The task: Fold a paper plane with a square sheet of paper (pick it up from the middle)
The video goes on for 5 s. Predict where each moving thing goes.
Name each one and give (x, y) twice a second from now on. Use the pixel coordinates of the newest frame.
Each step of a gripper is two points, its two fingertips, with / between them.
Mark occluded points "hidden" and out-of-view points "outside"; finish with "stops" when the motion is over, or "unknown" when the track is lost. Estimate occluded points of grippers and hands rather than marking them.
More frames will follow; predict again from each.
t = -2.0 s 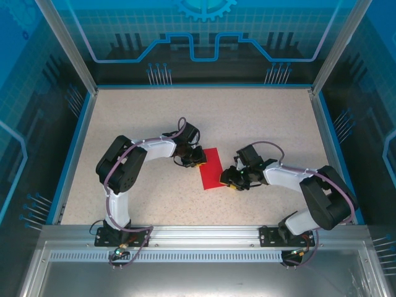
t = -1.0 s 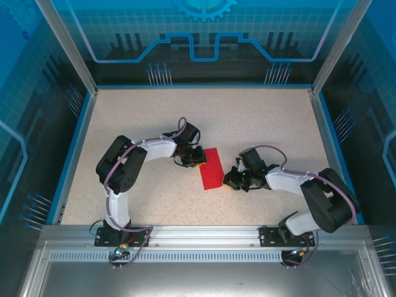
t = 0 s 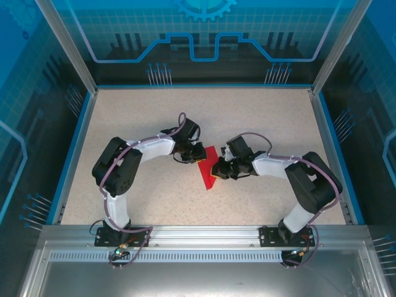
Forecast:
robot's left gripper: (202, 160)/(204, 159) (200, 160)/(202, 160) (200, 160)/(201, 160) (200, 161)/(201, 160) (200, 161)/(201, 160) (200, 161)/(201, 160) (200, 161)/(201, 160) (200, 161)/(201, 160) (199, 161)/(200, 161) (199, 161)/(201, 161) (192, 154)/(195, 154)
robot's right gripper: (212, 174)/(212, 174) (209, 172)/(209, 172) (207, 173)/(207, 173) (206, 172)/(206, 172) (205, 172)/(205, 172) (205, 173)/(205, 173) (204, 173)/(205, 173) (204, 173)/(205, 173) (203, 173)/(204, 173) (203, 174)/(204, 174) (200, 173)/(203, 174)

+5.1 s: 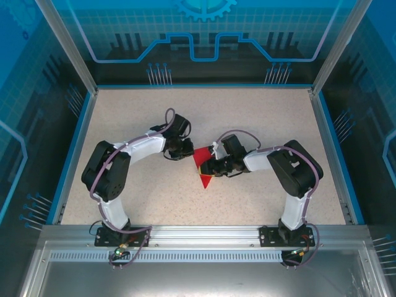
robot's left gripper: (189, 155)/(191, 154) (191, 164)/(192, 163) (200, 170)/(200, 170) stops
robot's right gripper: (200, 173)/(204, 174) (204, 174)/(204, 174) (204, 174)/(204, 174) (204, 174)/(204, 174) (204, 174)/(204, 174) (208, 173)/(208, 173) (213, 171)/(213, 171) (214, 165)/(214, 165) (211, 166)/(211, 166) (222, 158)/(222, 158) (208, 176)/(208, 176)

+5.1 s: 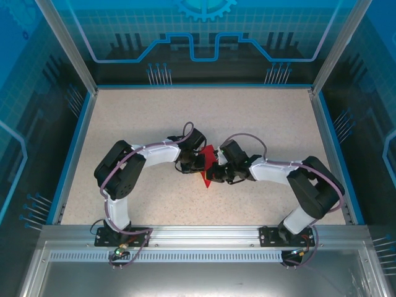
robot's left gripper: (200, 171)/(200, 171) (200, 171)/(200, 171) (200, 171)/(200, 171) (200, 171)/(200, 171) (198, 166)/(205, 164) (202, 172)/(207, 171) (204, 169)/(204, 169) (202, 170)/(202, 170) stops
robot's right gripper: (206, 178)/(206, 178) (205, 182)/(205, 182) (206, 184)/(206, 184) (213, 169)/(213, 169) (212, 167)/(212, 167) (212, 167)/(212, 167) (212, 168)/(212, 168) (216, 164)/(216, 164) (213, 158)/(218, 159) (213, 160)/(219, 161) (211, 159)/(216, 161)

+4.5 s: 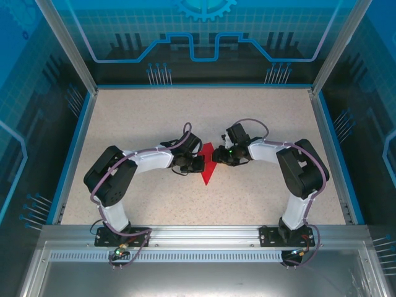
robot's right gripper: (213, 160)/(219, 161) (211, 159)/(216, 161) (210, 161)/(215, 162) (210, 162)/(216, 162) (210, 162)/(216, 162) (210, 162)/(216, 162) (210, 162)/(216, 162) (215, 159)/(220, 160) (204, 176)/(204, 176) (204, 179)/(204, 179) (203, 179)/(203, 179)

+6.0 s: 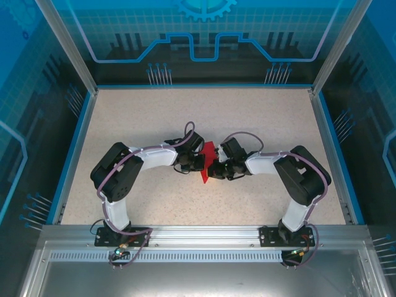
robot's left gripper: (201, 168)/(201, 168) (201, 168)/(201, 168) (201, 168)/(201, 168) (197, 160)/(202, 160) (204, 172)/(205, 172) (206, 177)/(206, 177) (205, 177)/(205, 177) (205, 173)/(206, 173) (204, 175)/(204, 175) stops
robot's right gripper: (208, 175)/(208, 175) (210, 166)/(210, 166) (211, 168)/(211, 168) (211, 167)/(211, 167) (211, 167)/(211, 167) (211, 166)/(211, 167) (208, 166)/(209, 166) (208, 168)/(209, 168) (207, 167)/(208, 168) (208, 168)/(208, 168) (220, 154)/(221, 155)

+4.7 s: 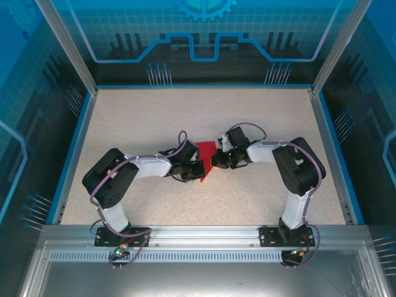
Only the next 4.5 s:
red sheet of paper: (205, 158) (205, 158) (205, 158) (204, 158) (205, 158) (205, 158) (205, 158) (207, 158) (212, 156) (217, 161)
robot's left gripper: (203, 176)/(203, 176) (203, 176)/(203, 176) (203, 177)/(203, 177) (201, 182)/(201, 182) (199, 180)/(201, 180) (204, 165)/(205, 164) (199, 167)/(200, 167) (197, 168)/(198, 167) (190, 158)/(199, 157) (187, 162)/(203, 164)
robot's right gripper: (212, 164)/(212, 165) (224, 149)/(224, 149) (209, 166)/(210, 166) (209, 166)/(210, 166) (210, 163)/(211, 164) (214, 158)/(221, 161) (212, 162)/(217, 164) (209, 162)/(210, 163) (219, 156)/(219, 156) (218, 162)/(218, 162)

